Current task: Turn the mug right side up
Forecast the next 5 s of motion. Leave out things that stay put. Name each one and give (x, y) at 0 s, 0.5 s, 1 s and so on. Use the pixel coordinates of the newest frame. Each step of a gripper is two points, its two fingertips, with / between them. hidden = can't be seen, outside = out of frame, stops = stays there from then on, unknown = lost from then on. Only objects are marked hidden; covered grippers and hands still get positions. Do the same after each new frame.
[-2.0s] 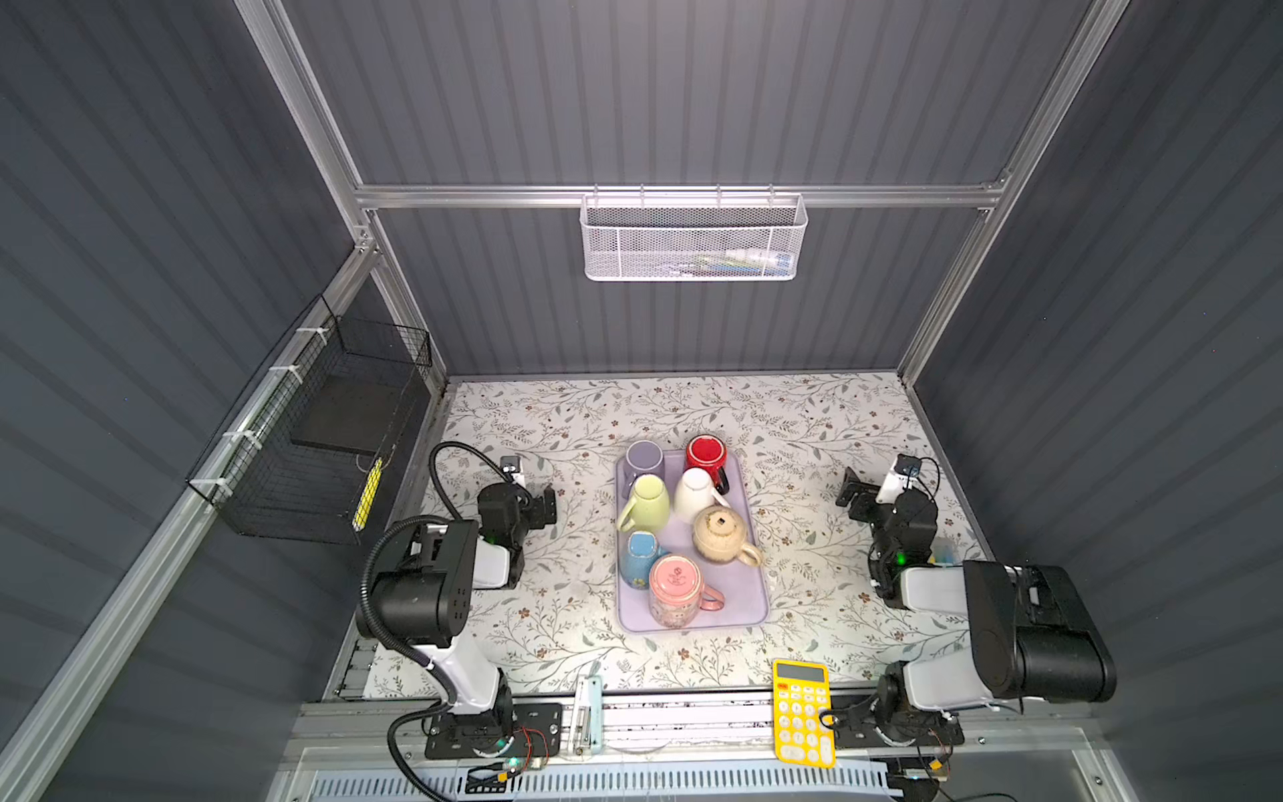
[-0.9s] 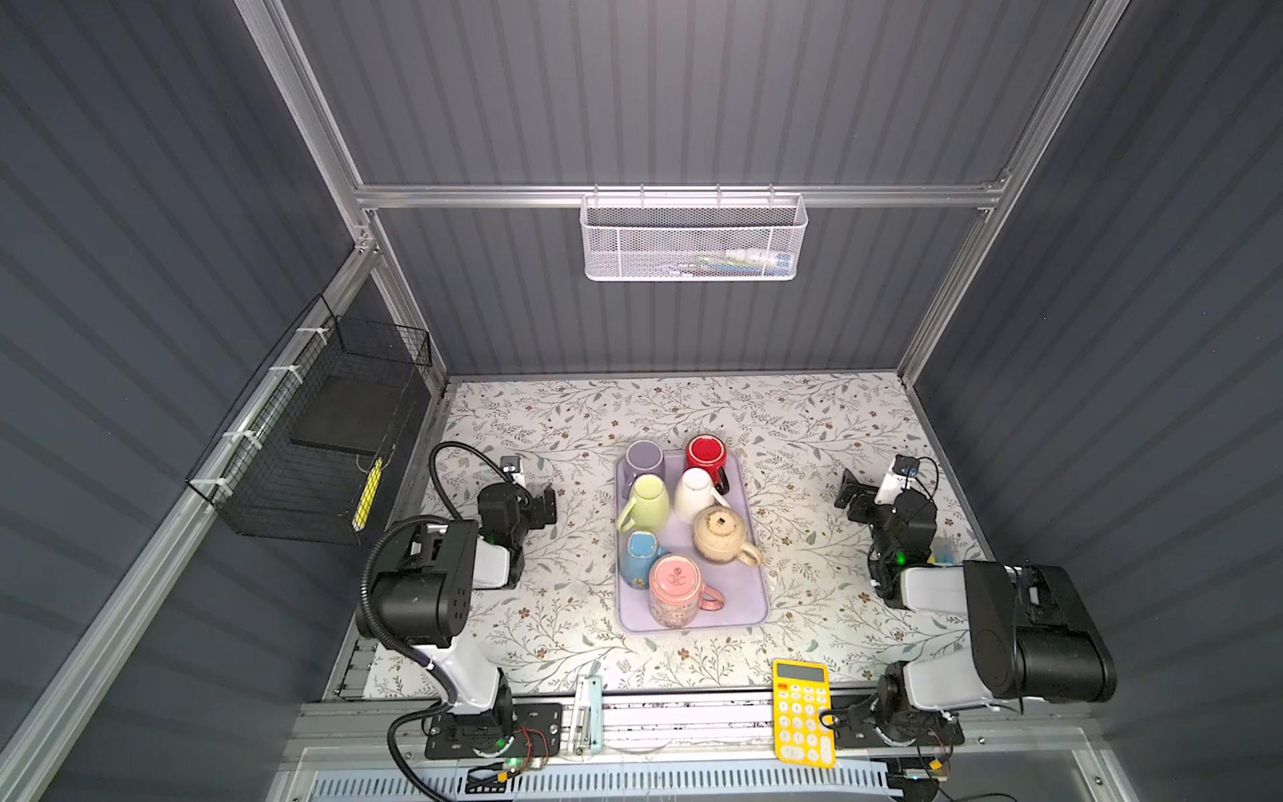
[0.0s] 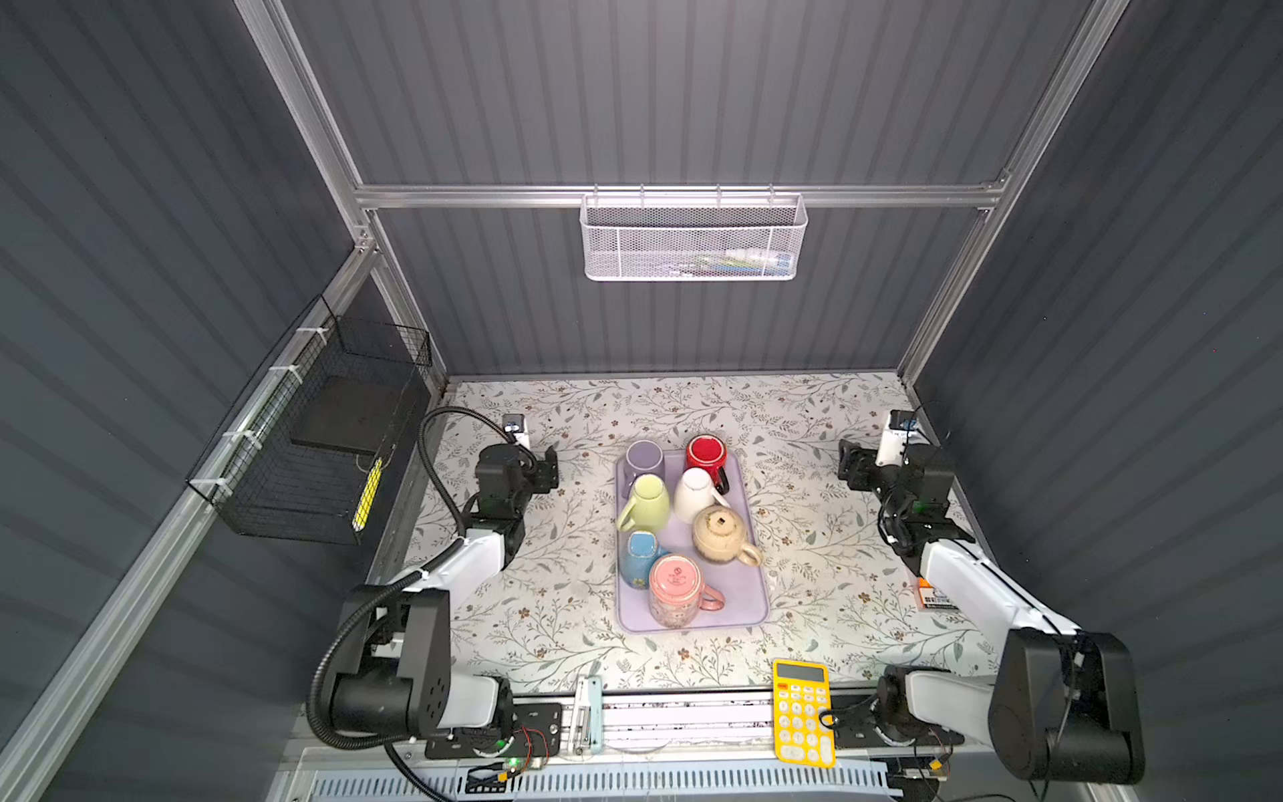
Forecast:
robot's left gripper: (511, 449)/(552, 450) (532, 427)/(574, 431) (554, 456)/(592, 469) (570, 479)/(604, 494) stops
robot's right gripper: (841, 443)/(880, 446) (797, 463)/(829, 454) (765, 532)/(787, 509) (741, 581)/(757, 550) (723, 605)/(734, 572) (713, 613)/(723, 580) (704, 609)/(711, 585) (702, 601)/(711, 585) (710, 604)/(716, 596) stops

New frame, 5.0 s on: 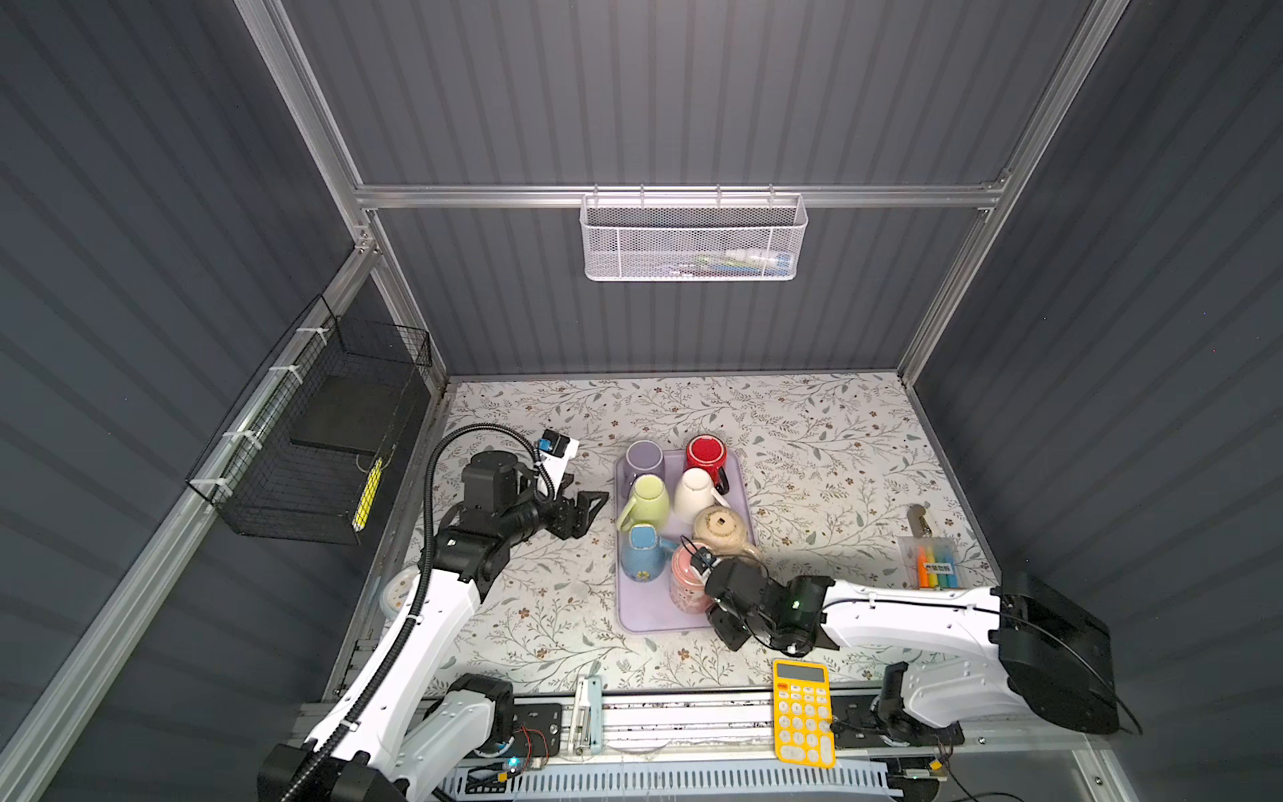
pink patterned mug: (694, 579) (698, 579) (703, 578) (706, 572) (709, 566) (725, 527) (730, 475) (740, 435) (744, 411) (742, 406) (740, 400)
robot's left gripper: (575, 479)/(607, 496) (575, 479)/(608, 497) (576, 479)/(608, 497) (576, 480)/(608, 497) (579, 481)/(608, 498) (581, 482)/(612, 498) (597, 480)/(627, 499) (627, 480)/(656, 502) (653, 450)/(682, 475) (678, 419)/(706, 447) (694, 406)/(718, 431)
robot's right gripper: (710, 614)/(725, 599) (711, 608)/(720, 601) (724, 606)/(731, 600) (729, 590)/(737, 584) (731, 582)/(738, 575) (745, 546)/(753, 540) (748, 492)/(756, 488) (757, 454)/(764, 452) (763, 432)/(767, 431) (761, 427)/(764, 427) (760, 420)/(761, 421)

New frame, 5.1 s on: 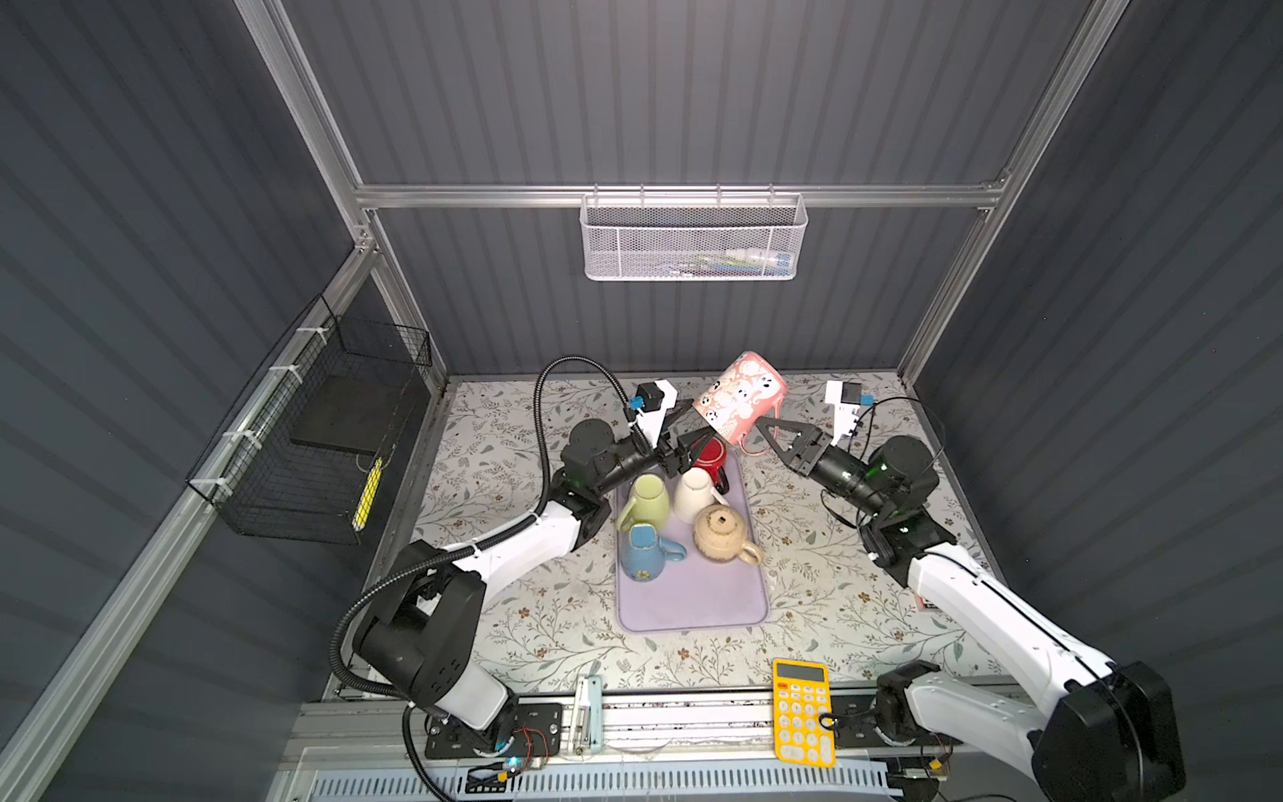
pink patterned mug: (740, 399) (738, 395) (738, 397) (738, 399) (740, 397) (738, 400) (734, 407) (727, 413) (707, 415) (687, 417) (652, 416)
robot's left gripper: (696, 403)/(718, 427) (703, 398)/(721, 419) (709, 396)/(722, 411) (714, 390)/(724, 400) (716, 388)/(719, 392) (714, 388)/(717, 392) (710, 392)/(714, 396) (700, 398)/(704, 402) (690, 401)/(694, 404) (657, 401)/(662, 404) (622, 401)/(627, 404)
robot's right gripper: (759, 420)/(760, 421) (757, 416)/(758, 418) (756, 418)/(757, 420) (754, 422)/(754, 424) (754, 421)/(753, 423) (756, 418)/(756, 422) (764, 417)/(764, 422) (767, 421)/(768, 426) (768, 424)/(770, 429) (776, 429)/(783, 434) (777, 432)/(788, 436)

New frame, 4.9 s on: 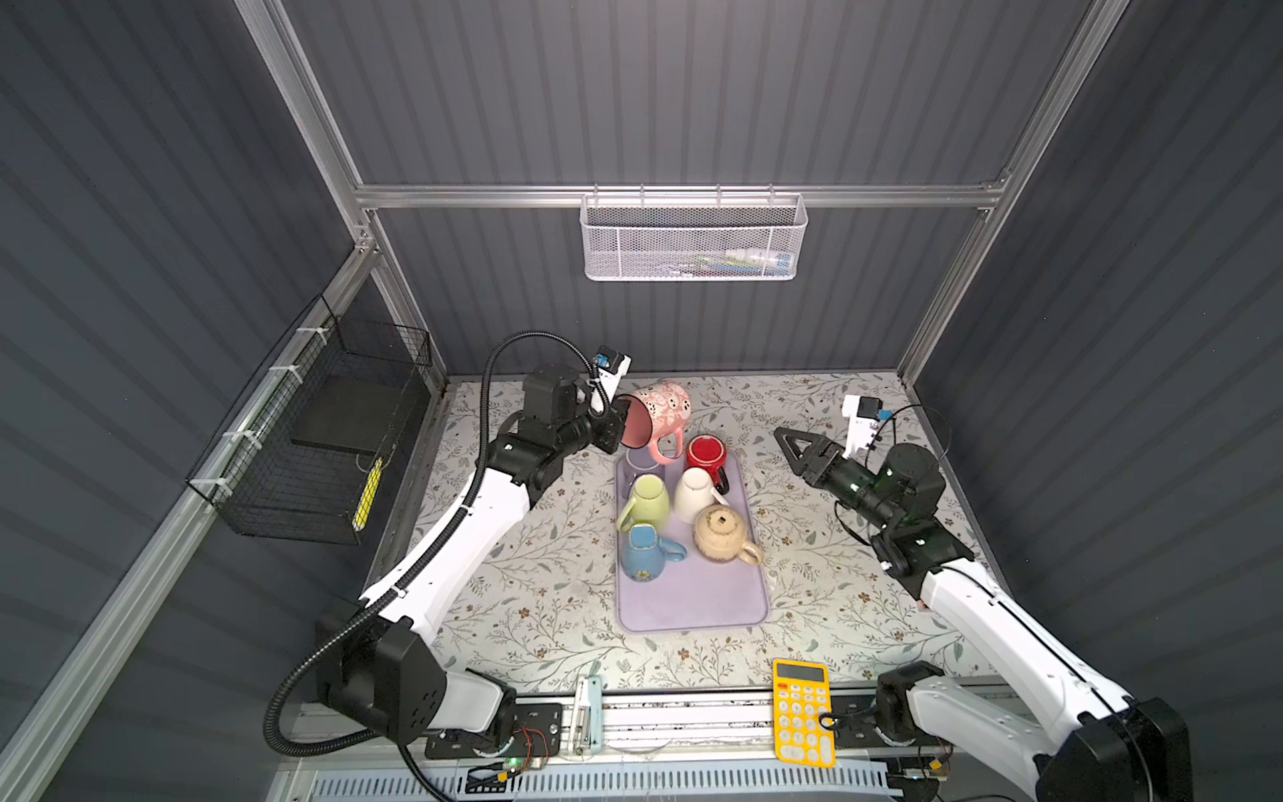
pink patterned mug: (655, 419) (629, 395) (565, 391) (547, 395) (525, 401) (515, 417) (518, 426) stops
robot's left gripper: (626, 402)/(630, 404) (597, 380)/(603, 382) (538, 383)/(543, 384) (520, 390)/(525, 391) (501, 397)/(506, 398) (490, 413)/(495, 413) (492, 428)/(497, 428) (492, 427)/(497, 427) (486, 421)/(497, 421) stops
robot's right gripper: (777, 430)/(789, 434) (774, 440)/(787, 444) (774, 452)/(788, 455) (769, 464)/(782, 467) (763, 468)/(776, 471) (756, 475)/(769, 478) (743, 475)/(756, 478) stops

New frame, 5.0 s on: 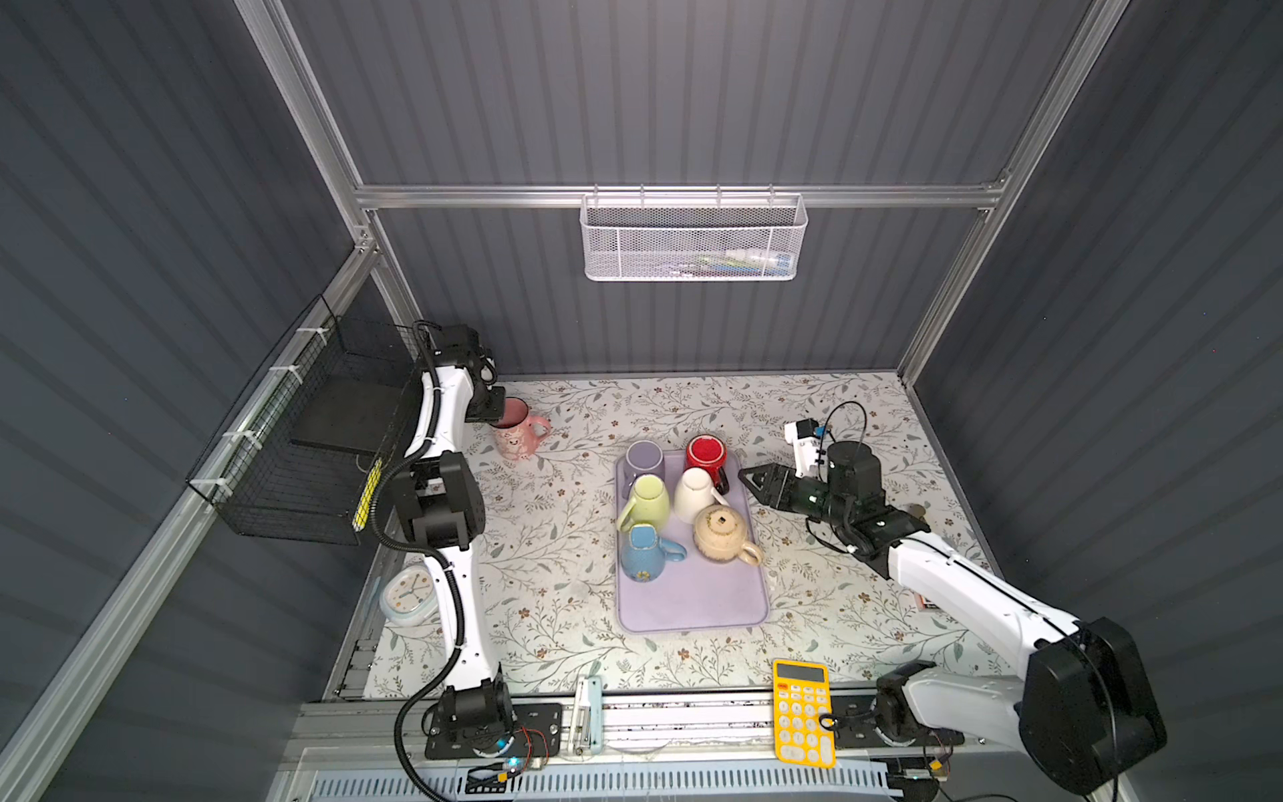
robot's left gripper: (479, 418)/(494, 419) (490, 402)/(506, 402) (536, 392)/(552, 396) (565, 428)/(582, 435) (600, 469)/(614, 478) (616, 481)/(629, 491) (617, 480)/(629, 489) (617, 480)/(629, 489) (617, 480)/(630, 489) (613, 477)/(632, 491) (608, 473)/(631, 491)
robot's right gripper: (740, 473)/(754, 476) (741, 472)/(759, 473) (750, 493)/(770, 488) (744, 522)/(762, 509) (751, 548)/(768, 531) (745, 567)/(760, 550) (739, 575)/(754, 557) (737, 569)/(752, 550) (735, 567)/(749, 549) (777, 517)/(801, 499) (803, 475)/(809, 473)

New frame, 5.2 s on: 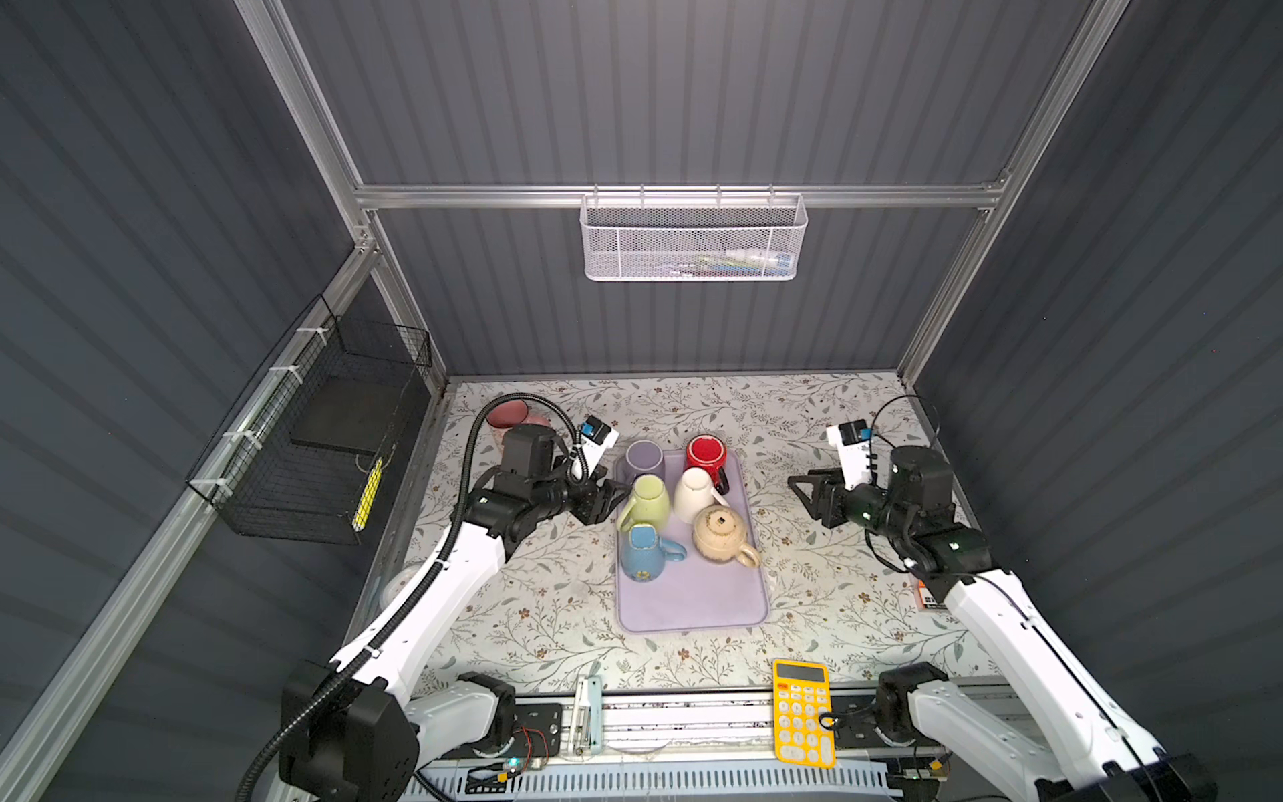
round beige mug: (722, 533) (722, 533) (722, 533) (722, 533) (722, 533) (729, 518) (737, 500) (746, 481) (750, 454) (752, 431) (750, 421)
robot's left gripper: (608, 473)/(631, 490) (608, 473)/(630, 490) (607, 474)/(630, 491) (608, 474)/(630, 491) (607, 474)/(629, 491) (607, 474)/(629, 491) (607, 473)/(629, 490) (609, 471)/(631, 487) (619, 459)/(640, 473) (635, 445)/(655, 460) (660, 423)/(678, 441)
robot's right gripper: (790, 479)/(809, 474) (764, 546)/(787, 525) (749, 563)/(764, 543) (746, 561)/(753, 551) (747, 560)/(752, 553) (753, 555)/(760, 549) (762, 543)/(768, 537) (767, 508)/(773, 504) (765, 481)/(770, 478) (764, 463)/(767, 461) (757, 451)/(758, 450)

